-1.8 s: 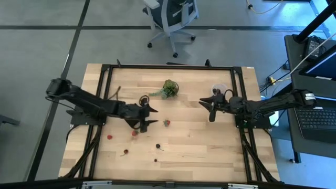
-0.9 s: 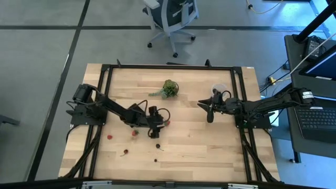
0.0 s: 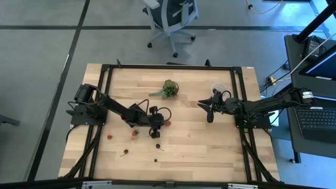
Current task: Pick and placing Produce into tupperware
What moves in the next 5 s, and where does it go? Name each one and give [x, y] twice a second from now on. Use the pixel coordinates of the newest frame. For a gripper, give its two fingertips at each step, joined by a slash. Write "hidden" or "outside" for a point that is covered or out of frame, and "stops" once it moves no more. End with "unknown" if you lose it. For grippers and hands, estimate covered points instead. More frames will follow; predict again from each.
red strawberry with green leaves: [167, 123] [167, 122] [173, 118] [179, 114] [183, 112] [184, 111] [184, 111] [184, 111] [185, 110] [190, 102] [207, 88]
robot's left gripper: [165, 122]/[165, 124] [165, 122]/[165, 122] [168, 120]/[168, 120] [175, 114]/[175, 114] [180, 110]/[180, 110] [181, 109]/[181, 109] [181, 109]/[181, 109] [181, 109]/[181, 109] [180, 109]/[180, 110] [173, 103]/[174, 108] [167, 104]/[168, 109]
robot's right gripper: [197, 104]/[198, 101] [197, 104]/[198, 101] [197, 104]/[198, 102] [197, 109]/[197, 106] [197, 111]/[197, 104] [192, 113]/[193, 102] [179, 117]/[179, 106] [179, 115]/[179, 108] [179, 114]/[179, 109] [183, 104]/[185, 100] [208, 89]/[211, 87]

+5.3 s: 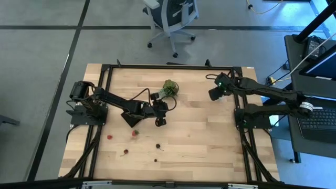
robot's left gripper: [167, 104]/[168, 109] [167, 104]/[168, 109] [167, 104]/[168, 109] [167, 104]/[168, 109] [169, 117]/[168, 122] [165, 139]/[162, 144] [163, 140]/[161, 145] [163, 138]/[160, 146] [162, 141]/[158, 150] [162, 143]/[159, 149] [161, 143]/[160, 147]
robot's right gripper: [216, 91]/[220, 89] [218, 92]/[222, 90] [217, 91]/[221, 89] [215, 90]/[221, 88] [197, 91]/[201, 86] [190, 102]/[192, 95] [186, 104]/[189, 97] stops

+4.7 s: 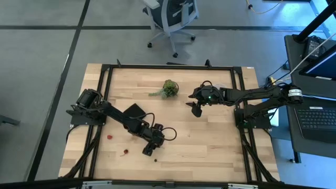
dark cherry with stem: [158, 146] hidden hidden hidden hidden [176, 109] [177, 109] [177, 109] [181, 104] [187, 99] hidden
robot's left gripper: [161, 143]/[159, 148] [162, 140]/[160, 144] [171, 119]/[170, 123] [177, 110]/[177, 114] [179, 109]/[179, 113] [179, 108]/[179, 111] [179, 108]/[179, 111] [179, 108]/[179, 112] [177, 109]/[177, 115] [174, 108]/[174, 116] [174, 108]/[174, 116]
robot's right gripper: [186, 104]/[189, 97] [186, 106]/[188, 100] [183, 113]/[184, 107] [182, 114]/[183, 109] [181, 114]/[182, 110] [182, 115]/[182, 112] [182, 115]/[182, 113] [182, 114]/[182, 114] [184, 107]/[184, 107] [201, 96]/[201, 96] [221, 90]/[221, 90]

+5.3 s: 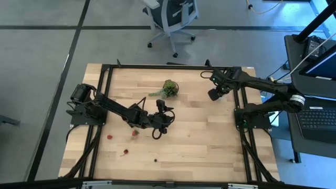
robot's left gripper: [174, 108]/[174, 116] [174, 108]/[174, 116] [174, 108]/[174, 116] [171, 122]/[170, 131] [165, 139]/[162, 147] [159, 146]/[156, 155] [159, 153]/[155, 161] [160, 159]/[156, 167] [158, 159]/[156, 163] [157, 160]/[156, 163] [159, 158]/[158, 159]
robot's right gripper: [220, 92]/[220, 92] [219, 93]/[219, 93] [218, 94]/[220, 92] [199, 87]/[203, 83] [182, 103]/[184, 97] [185, 108]/[185, 102] stops

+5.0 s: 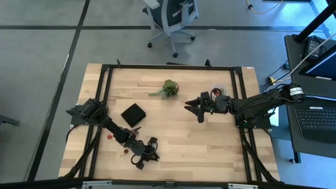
small dark blueberry: [156, 159] [162, 142] [172, 122] [176, 114] [177, 113] [175, 112] stops
robot's left gripper: [159, 158]/[158, 159] [165, 140]/[164, 141] [175, 120]/[174, 121] [179, 111]/[179, 113] [179, 111]/[179, 113] [177, 108]/[177, 110] stops
robot's right gripper: [185, 107]/[185, 103] [185, 112]/[185, 109] [184, 109]/[185, 107] [181, 110]/[182, 106] [173, 111]/[174, 107] [173, 112]/[174, 109] [174, 113]/[174, 109] [173, 114]/[174, 108] [173, 113]/[175, 105] [173, 111]/[175, 105] [174, 109]/[174, 107]

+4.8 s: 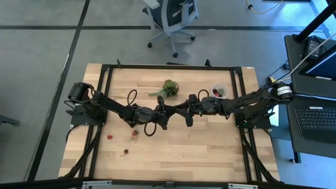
small dark blueberry: [175, 109] [175, 109] [175, 108] [181, 100] hidden hidden hidden hidden hidden hidden hidden
robot's left gripper: [178, 108]/[178, 110] [178, 108]/[178, 110] [177, 108]/[178, 111] [178, 110]/[178, 116] [174, 115]/[173, 121] [174, 119]/[173, 125] [174, 119]/[173, 125] [157, 117]/[157, 123] [148, 128]/[147, 135] [139, 121]/[142, 126] [136, 126]/[139, 130]
robot's right gripper: [174, 110]/[174, 106] [174, 109]/[174, 108] [174, 108]/[174, 106] [177, 100]/[177, 99] [205, 90]/[206, 90] [218, 91]/[219, 90] [217, 92]/[220, 90] [204, 85]/[209, 82] [194, 92]/[198, 86] [190, 93]/[194, 88] [190, 93]/[194, 88]

